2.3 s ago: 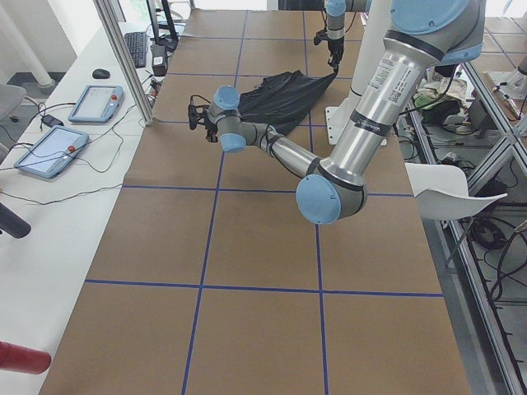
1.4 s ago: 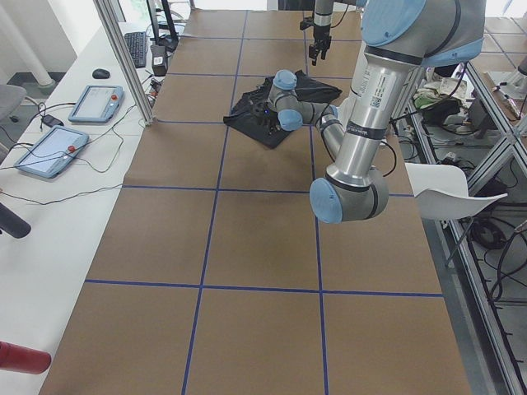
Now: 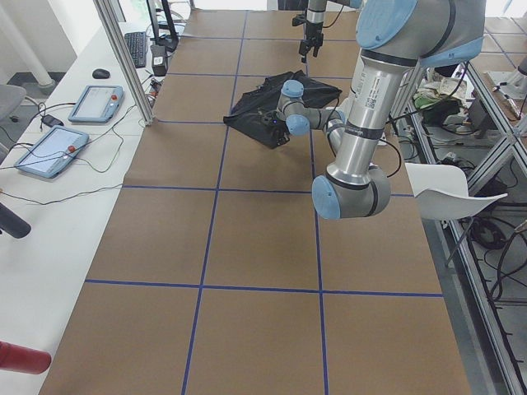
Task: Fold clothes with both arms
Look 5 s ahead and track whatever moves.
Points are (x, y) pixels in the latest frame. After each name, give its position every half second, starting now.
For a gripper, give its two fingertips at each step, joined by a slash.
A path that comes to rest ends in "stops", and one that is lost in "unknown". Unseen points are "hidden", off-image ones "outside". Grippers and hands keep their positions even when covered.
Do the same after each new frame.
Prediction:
black T-shirt: (278, 107) (278, 107) (278, 107) (275, 109) (261, 118) (248, 126) (239, 131) (236, 133) stops
robot's left gripper: (276, 144)/(272, 137) (274, 147)/(270, 140) (273, 148)/(270, 142) (266, 143)/(266, 143) (240, 145)/(240, 145) (197, 151)/(197, 151) (171, 149)/(171, 148) (174, 151)/(176, 135) (190, 159)/(193, 140) (192, 162)/(194, 143) (192, 164)/(195, 145)
robot's right gripper: (304, 63)/(315, 57) (304, 63)/(315, 58) (304, 64)/(314, 58) (304, 64)/(314, 58) (302, 63)/(313, 58) (298, 61)/(309, 56) (292, 66)/(303, 61) (283, 81)/(295, 76) (281, 99)/(287, 89) (283, 109)/(281, 99) (282, 114)/(279, 106)

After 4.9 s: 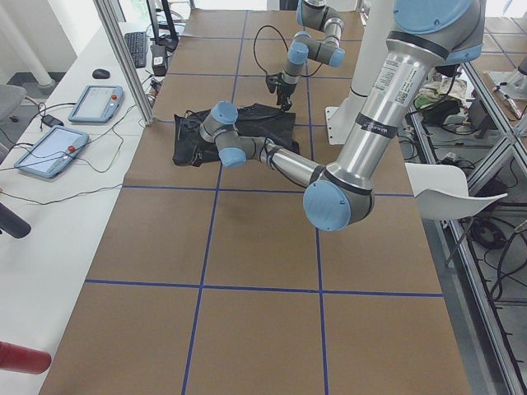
robot's right gripper: (282, 114)/(279, 106) (282, 118)/(278, 110) (281, 119)/(278, 112) (279, 115)/(279, 115) (278, 109)/(278, 109) (286, 107)/(286, 106) (285, 107)/(284, 100) (280, 108)/(285, 98) (276, 105)/(287, 102) (280, 108)/(291, 104) (281, 109)/(292, 105)

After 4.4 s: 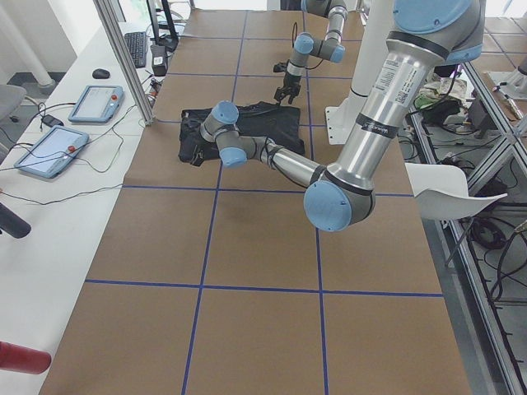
robot's left gripper: (192, 163)/(195, 144) (192, 163)/(195, 144) (192, 162)/(195, 143) (192, 161)/(195, 142) (193, 160)/(195, 141) (204, 149)/(203, 129) (245, 140)/(241, 120) (285, 146)/(278, 128) (302, 152)/(296, 136) (309, 153)/(302, 138) (311, 153)/(305, 140)
robot's right gripper: (279, 107)/(290, 104) (281, 109)/(292, 105) (281, 109)/(290, 106) (282, 110)/(289, 107) (286, 109)/(286, 109) (287, 105)/(287, 105) (292, 101)/(292, 101) stops

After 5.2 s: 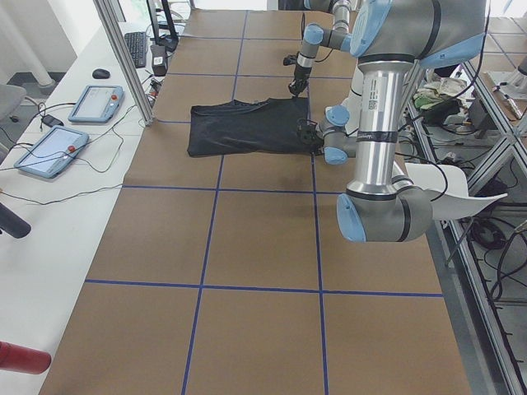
black T-shirt: (249, 127) (254, 125) (260, 123) (262, 121) (263, 119) (259, 119) (251, 120) (243, 122) stops
robot's left gripper: (311, 153)/(306, 141) (309, 145)/(309, 145) (312, 135)/(312, 134) (318, 112)/(318, 112) (297, 106)/(297, 105) (258, 114)/(258, 114) (236, 129)/(235, 128) (206, 140)/(205, 136) (198, 147)/(194, 129) (201, 144)/(200, 124) (196, 174)/(204, 154)
robot's right gripper: (294, 100)/(295, 100) (294, 100)/(295, 100) (298, 95)/(299, 95) (310, 82)/(311, 82) (301, 72)/(301, 72) (269, 84)/(269, 84) (243, 89)/(244, 88) (215, 101)/(218, 100) (198, 99)/(211, 95) (197, 81)/(210, 77) (211, 52)/(217, 45)

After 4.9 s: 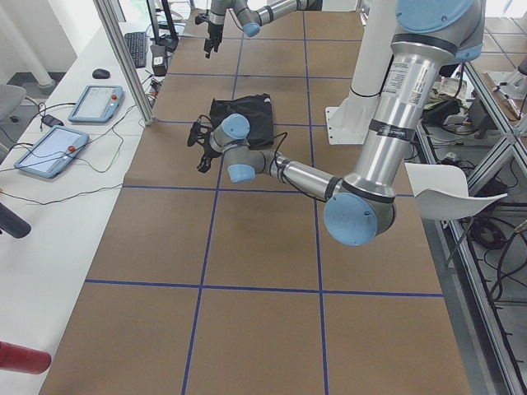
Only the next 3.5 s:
robot's left gripper: (198, 169)/(205, 150) (176, 209)/(191, 190) (173, 238)/(192, 216) (207, 250)/(223, 225) (206, 243)/(221, 219) (203, 238)/(219, 214) (199, 232)/(216, 209) (197, 233)/(214, 210)
robot's right gripper: (210, 56)/(217, 50) (219, 21)/(221, 13) (236, 12)/(237, 5) (255, 12)/(256, 5) (258, 12)/(258, 5) (260, 13)/(260, 7) (264, 14)/(265, 8) (264, 14)/(265, 8)

